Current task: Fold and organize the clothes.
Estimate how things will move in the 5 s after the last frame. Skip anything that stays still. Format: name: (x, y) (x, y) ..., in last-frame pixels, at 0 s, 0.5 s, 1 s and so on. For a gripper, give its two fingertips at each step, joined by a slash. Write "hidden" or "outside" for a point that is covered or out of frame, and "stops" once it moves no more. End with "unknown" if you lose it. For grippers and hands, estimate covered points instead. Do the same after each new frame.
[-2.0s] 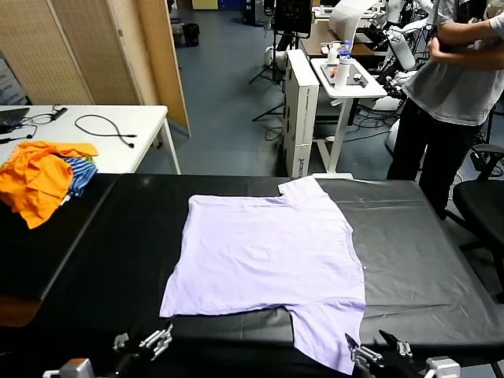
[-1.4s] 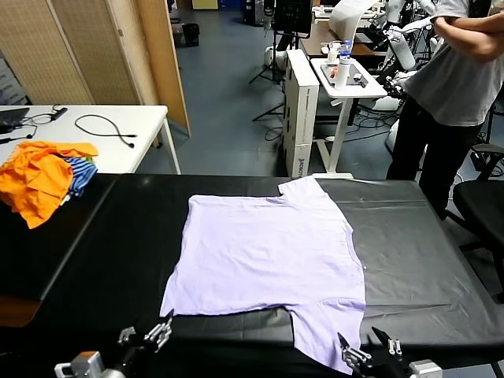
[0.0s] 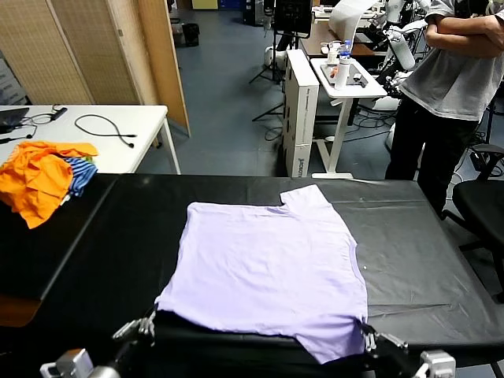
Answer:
lavender T-shirt: (272, 273) (271, 253) (269, 248) (269, 246) (269, 246) (269, 246) (265, 252) (260, 258) (257, 261) (255, 263) (254, 265)
robot's left gripper: (160, 298)/(163, 297) (170, 262)/(173, 261) (172, 253)/(174, 252) (174, 249)/(178, 248) (159, 257)/(188, 254) (159, 270)/(188, 268) (171, 277)/(176, 277) (163, 288)/(165, 288) (146, 308)/(164, 307) (126, 276)/(160, 273) (147, 230)/(174, 227)
robot's right gripper: (359, 286)/(356, 286) (355, 267)/(352, 267) (347, 255)/(344, 255) (352, 256)/(339, 257) (372, 273)/(340, 276) (374, 283)/(343, 287) (357, 287)/(354, 288) (352, 298)/(349, 299) (367, 292)/(337, 298) (361, 237)/(331, 241) (343, 205)/(316, 209)

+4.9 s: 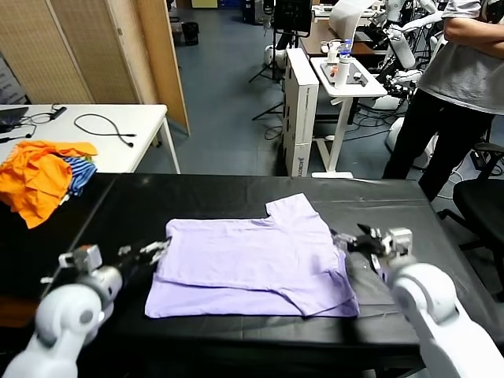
lavender T-shirt: (254, 265) (254, 265) (254, 265) (254, 265) (254, 264) (254, 263) (254, 262) (254, 264) (254, 272) (253, 280) (254, 284)
robot's left gripper: (147, 237)/(175, 234) (154, 215)/(179, 212) (156, 215)/(181, 212) (161, 218)/(186, 216) (166, 220)/(183, 219) (176, 222)/(178, 222) (172, 213)/(175, 213) (163, 222)/(165, 222) (166, 233)/(168, 233) (165, 243)/(168, 243) (166, 262)/(169, 263)
robot's right gripper: (347, 208)/(320, 212) (334, 199)/(309, 204) (330, 199)/(305, 203) (327, 201)/(303, 206) (318, 206)/(307, 208) (313, 206)/(311, 206) (317, 197)/(315, 198) (332, 202)/(329, 203) (340, 231)/(337, 232) (344, 269)/(341, 269) (340, 285)/(337, 286)

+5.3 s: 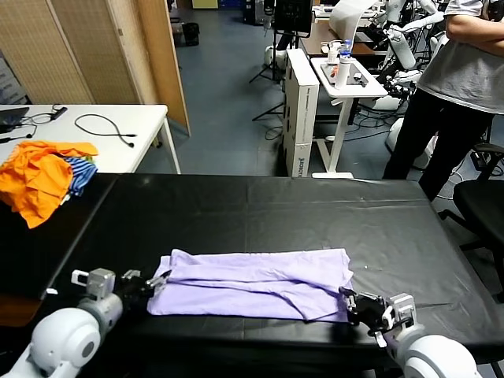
lavender T-shirt: (255, 286) (255, 286) (255, 286) (255, 286) (256, 285) (256, 283) (256, 282) (256, 282) (256, 282) (252, 283) (221, 280)
robot's left gripper: (155, 265)/(177, 270) (139, 245)/(169, 248) (150, 245)/(178, 247) (160, 249)/(187, 250) (175, 254)/(188, 255) (174, 255)/(177, 256) (157, 242)/(181, 245) (148, 262)/(178, 262) (152, 271)/(180, 268) (169, 272)/(174, 271) (147, 267)/(151, 267)
robot's right gripper: (343, 277)/(332, 280) (365, 245)/(334, 249) (362, 248)/(333, 249) (358, 249)/(331, 249) (343, 248)/(337, 248) (346, 248)/(344, 248) (361, 244)/(334, 246) (358, 241)/(329, 244) stops

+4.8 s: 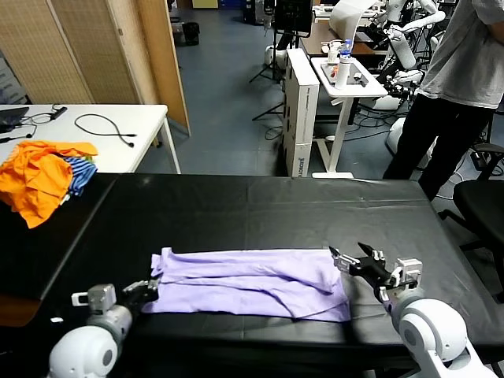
lavender T-shirt: (247, 283) (181, 276) (207, 278) (216, 278) (217, 280) (217, 281) (217, 281) (217, 281) (224, 278) (229, 278) (230, 279)
robot's left gripper: (166, 271)/(169, 271) (102, 250)/(107, 250) (167, 248)/(171, 248) (216, 253)/(219, 253) (232, 258)/(235, 257) (236, 270)/(255, 267) (193, 240)/(223, 234) (156, 255)/(189, 251) (152, 263)/(185, 258) (155, 257)/(187, 253) (170, 258)/(196, 254)
robot's right gripper: (360, 240)/(330, 243) (356, 244)/(327, 247) (363, 252)/(332, 254) (361, 260)/(331, 262) (361, 262)/(330, 264) (339, 258)/(310, 264) (295, 255)/(267, 265) (263, 259)/(236, 270) (257, 257)/(254, 258) (280, 248)/(263, 254) (304, 243)/(275, 251)

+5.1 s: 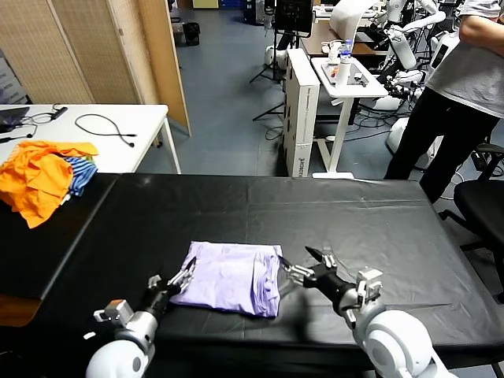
lavender T-shirt: (230, 279) (229, 279) (215, 277) (143, 266) (127, 260) (166, 266) (185, 273) (186, 273) (209, 270) (238, 265) (240, 265)
robot's left gripper: (172, 260)/(197, 255) (179, 263)/(198, 258) (186, 261)/(189, 260) (124, 247)/(128, 247) (82, 224)/(87, 225) (200, 243)/(204, 243) (205, 239)/(238, 246) (168, 228)/(202, 237) (151, 226)/(187, 234) (144, 227)/(180, 233) (145, 233)/(179, 234)
robot's right gripper: (305, 244)/(277, 252) (307, 246)/(279, 254) (309, 247)/(280, 254) (313, 253)/(284, 260) (309, 260)/(280, 266) (307, 263)/(279, 269) (292, 265)/(265, 269) (251, 270)/(225, 275) (240, 276)/(237, 277) (285, 257)/(282, 258) (315, 257)/(287, 264)

